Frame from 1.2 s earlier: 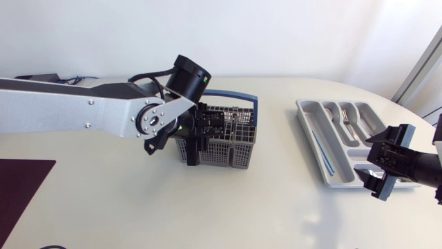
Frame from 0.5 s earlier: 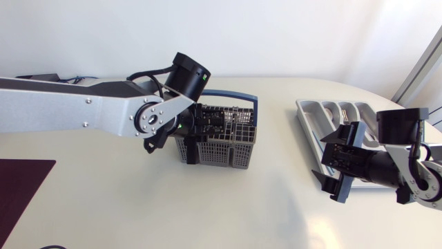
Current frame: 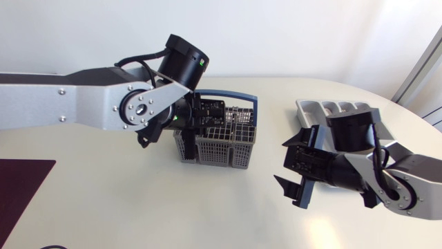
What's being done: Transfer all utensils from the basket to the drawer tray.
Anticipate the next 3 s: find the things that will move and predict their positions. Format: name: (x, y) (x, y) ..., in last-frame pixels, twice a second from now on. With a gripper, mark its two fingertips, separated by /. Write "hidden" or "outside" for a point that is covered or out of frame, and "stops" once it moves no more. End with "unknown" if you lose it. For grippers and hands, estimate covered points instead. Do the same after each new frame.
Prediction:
light green plastic spoon: hidden hidden (210, 117) (225, 114) (231, 112) (229, 117) (274, 134)
robot's left gripper: (208, 118)/(208, 119) (205, 106)/(206, 107) (202, 98)/(203, 99) (218, 100)/(219, 100) (222, 99)/(223, 99) (221, 96)/(225, 97) (185, 30)/(214, 35)
robot's right gripper: (275, 178)/(284, 146) (261, 182)/(270, 150) (248, 168)/(262, 137) (226, 135)/(246, 107) (223, 118)/(231, 108) (223, 116)/(224, 114) (243, 138)/(244, 136)

